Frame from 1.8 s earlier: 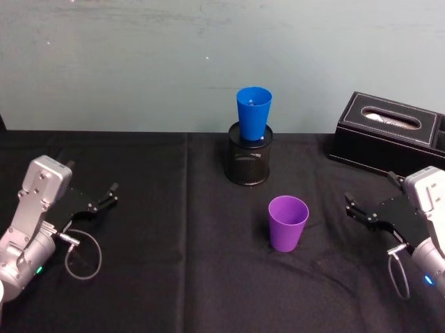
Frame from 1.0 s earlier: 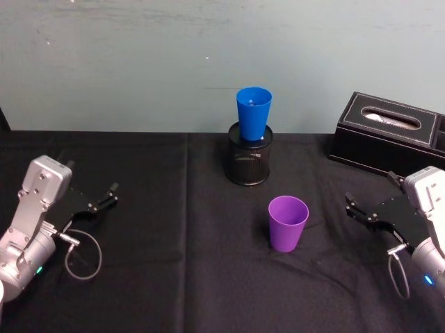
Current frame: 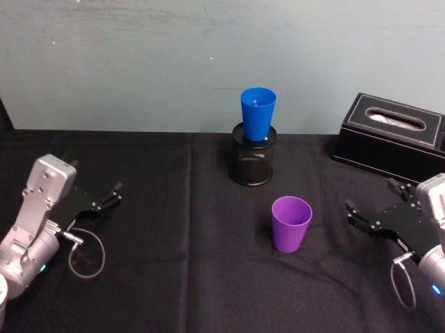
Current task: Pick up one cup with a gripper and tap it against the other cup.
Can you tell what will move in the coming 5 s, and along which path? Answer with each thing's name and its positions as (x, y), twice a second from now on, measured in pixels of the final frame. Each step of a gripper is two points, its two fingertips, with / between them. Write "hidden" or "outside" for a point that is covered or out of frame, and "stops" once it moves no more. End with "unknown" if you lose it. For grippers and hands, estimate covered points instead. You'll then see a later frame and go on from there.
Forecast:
robot's right gripper: (346, 205)/(385, 184) (334, 218)/(371, 197) (314, 230)/(350, 208) (303, 237)/(337, 214) (287, 241)/(319, 216) (278, 233)/(309, 208) (270, 229)/(301, 204) (266, 226)/(296, 201) (266, 226)/(295, 201) (269, 222)/(292, 203) (269, 222)/(292, 204)

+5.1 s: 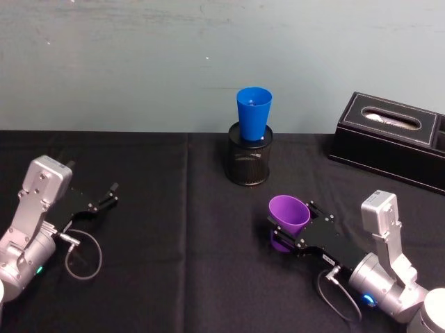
purple cup: (288, 222) (288, 220) (290, 207) (295, 185) (300, 162) (301, 162) (299, 162) (294, 147) (287, 134) (280, 125) (275, 120)
robot's right gripper: (269, 222)/(292, 204) (269, 222)/(292, 203) (271, 209)/(295, 189) (275, 184)/(300, 165) (280, 161)/(306, 143) (280, 160)/(306, 143) (278, 159)/(305, 143) (275, 143)/(302, 128) (267, 130)/(294, 115) (260, 121)/(286, 106) (255, 116)/(281, 101)

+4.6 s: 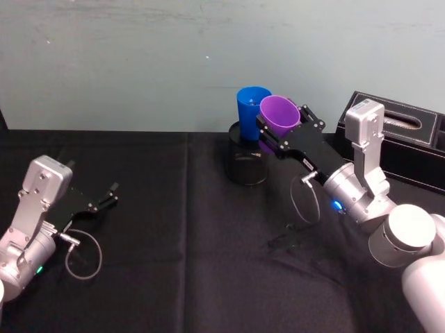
purple cup: (278, 123) (274, 119) (271, 115) (268, 112) (274, 120) (279, 129) (283, 141) (293, 151) (304, 160) (303, 159) (299, 165)
robot's right gripper: (258, 120)/(284, 105) (255, 115)/(280, 100) (251, 112)/(276, 96) (250, 108)/(275, 92) (253, 117)/(278, 101) (258, 127)/(283, 109) (262, 141)/(286, 123) (273, 150)/(298, 133) (283, 156)/(308, 140) stops

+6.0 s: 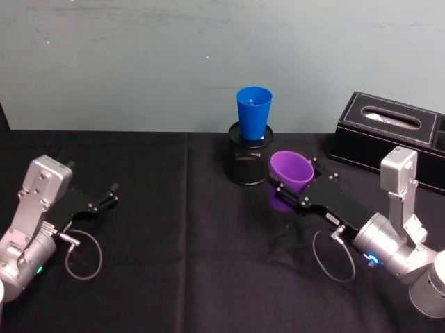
purple cup: (289, 180) (283, 195) (283, 205) (286, 210) (285, 215) (284, 217) stops
robot's right gripper: (271, 177)/(294, 159) (261, 199)/(279, 178) (265, 205)/(284, 185) (268, 210)/(287, 190) (269, 215)/(287, 196) (267, 217)/(285, 198) (267, 217)/(285, 198) (265, 219)/(287, 197) stops

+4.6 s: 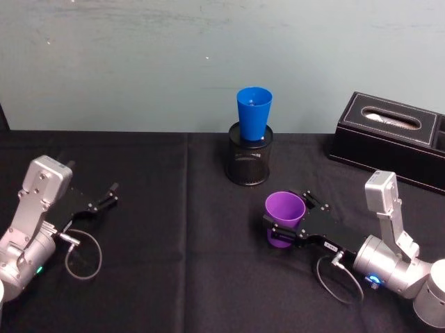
robot's right gripper: (264, 221)/(289, 195) (264, 221)/(289, 195) (264, 220)/(289, 194) (263, 212)/(288, 184) (262, 202)/(289, 173) (278, 189)/(308, 165) (301, 178)/(336, 161) (310, 176)/(346, 162) (311, 184)/(347, 170) (311, 189)/(346, 176) (311, 190)/(346, 177)

